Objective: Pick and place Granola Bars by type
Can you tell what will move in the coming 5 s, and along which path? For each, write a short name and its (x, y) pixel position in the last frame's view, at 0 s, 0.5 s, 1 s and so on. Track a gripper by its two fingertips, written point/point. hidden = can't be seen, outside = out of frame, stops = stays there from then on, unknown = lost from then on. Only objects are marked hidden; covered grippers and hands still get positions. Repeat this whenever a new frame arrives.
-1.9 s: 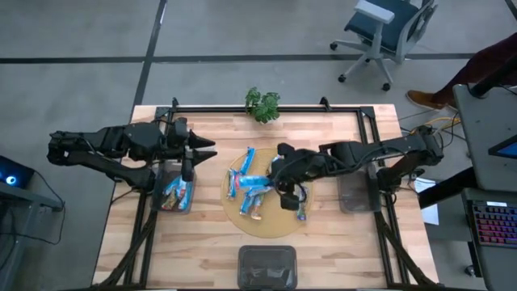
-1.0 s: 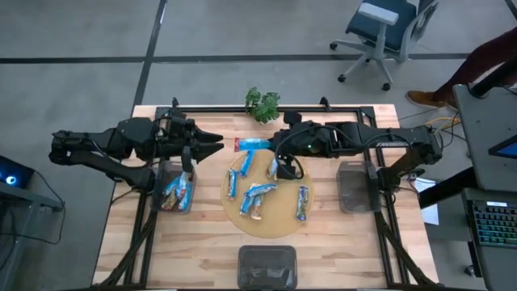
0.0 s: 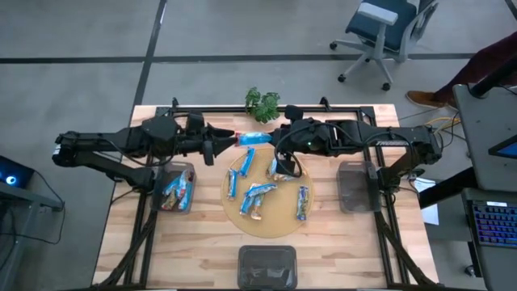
light blue granola bar: (253, 138) (253, 138) (254, 137) (253, 136) (253, 136) (253, 135) (245, 131) (220, 137) (186, 152) (188, 167) (178, 169)
robot's left gripper: (235, 133)/(238, 138) (241, 135)/(245, 140) (245, 136)/(248, 141) (245, 135)/(249, 140) (246, 136)/(248, 138) (246, 136)/(247, 137) (243, 131)/(244, 133) (202, 128)/(204, 130) (179, 150)/(180, 151) (183, 163)/(183, 165) (172, 164)/(173, 166)
robot's right gripper: (267, 139)/(267, 136) (267, 139)/(267, 135) (267, 137)/(267, 134) (267, 137)/(267, 134) (267, 137)/(267, 134) (266, 139)/(267, 135) (264, 136)/(267, 121) (272, 136)/(275, 121) (274, 148)/(277, 134) stops

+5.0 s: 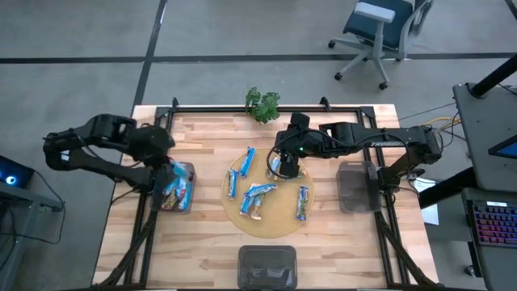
light blue granola bar: (178, 169) (173, 158) (177, 154) (182, 148) (184, 139) (187, 140) (180, 134) (179, 173) (169, 183) (163, 186) (163, 184)
robot's left gripper: (172, 164)/(173, 166) (167, 158)/(168, 159) (174, 157)/(176, 159) (178, 150)/(179, 151) (179, 141)/(179, 142) (184, 146)/(184, 147) (177, 141)/(177, 143) (174, 174)/(174, 175) (161, 186)/(161, 187) (157, 183)/(157, 183) (160, 177)/(161, 178)

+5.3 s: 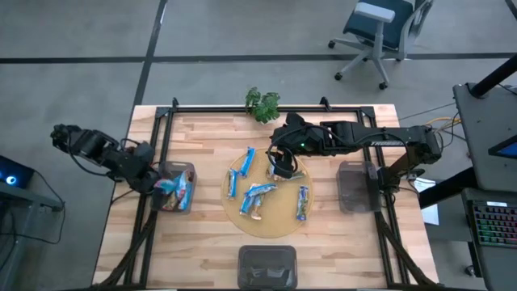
robot's left gripper: (160, 176)/(162, 179) (162, 176)/(165, 180) (197, 163)/(197, 166) (203, 157)/(203, 157) (207, 158)/(207, 158) (209, 155)/(209, 155) (212, 152)/(212, 152) (212, 148)/(212, 148) stops
robot's right gripper: (267, 152)/(270, 139) (267, 152)/(270, 139) (267, 152)/(270, 139) (269, 163)/(270, 150) (287, 156)/(287, 143) (301, 155)/(302, 144) (308, 160)/(308, 152) (317, 161)/(317, 161) (326, 160)/(326, 160) (324, 165)/(324, 162) (322, 174)/(319, 161)

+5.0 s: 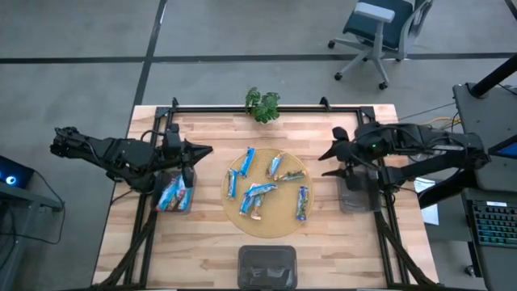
dark blue nut bar: (302, 203) (302, 203) (302, 203) (302, 203) (302, 203) (302, 203) (302, 203) (302, 203) hidden hidden (280, 219)
robot's right gripper: (322, 174)/(319, 161) (319, 186)/(313, 173) (317, 195)/(307, 186) (313, 197)/(303, 189) (307, 203)/(297, 198) (306, 205)/(295, 201) (309, 205)/(298, 201) (308, 206)/(299, 202) (304, 204)/(303, 203) (302, 202)/(301, 201) (283, 216)/(281, 215)

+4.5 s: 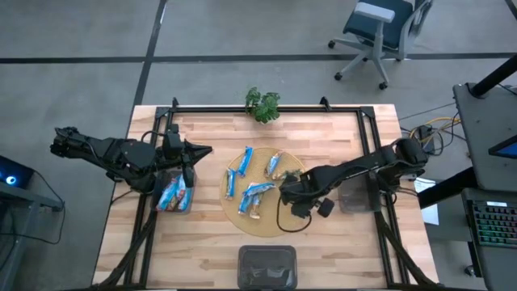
dark blue nut bar: hidden (280, 219) (284, 241) (279, 258) (279, 266) (281, 272) (281, 274) (275, 267) stops
robot's right gripper: (302, 202)/(301, 201) (283, 216)/(281, 215) (285, 242)/(283, 240) (279, 256)/(277, 255) (277, 276)/(276, 275) (281, 276)/(280, 276) (286, 275)/(282, 272) (288, 274)/(279, 268) (277, 246)/(271, 237) (282, 211)/(281, 208) (292, 179)/(292, 179)

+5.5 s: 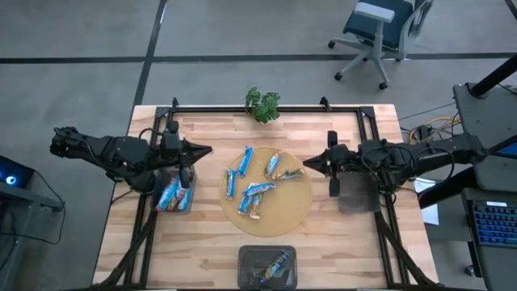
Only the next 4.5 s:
robot's left gripper: (212, 148)/(212, 148) (211, 125)/(211, 125) (220, 115)/(221, 117) (223, 116)/(231, 126) (234, 129)/(244, 136) (235, 145)/(246, 152) (239, 153)/(249, 159) (241, 156)/(251, 162) stops

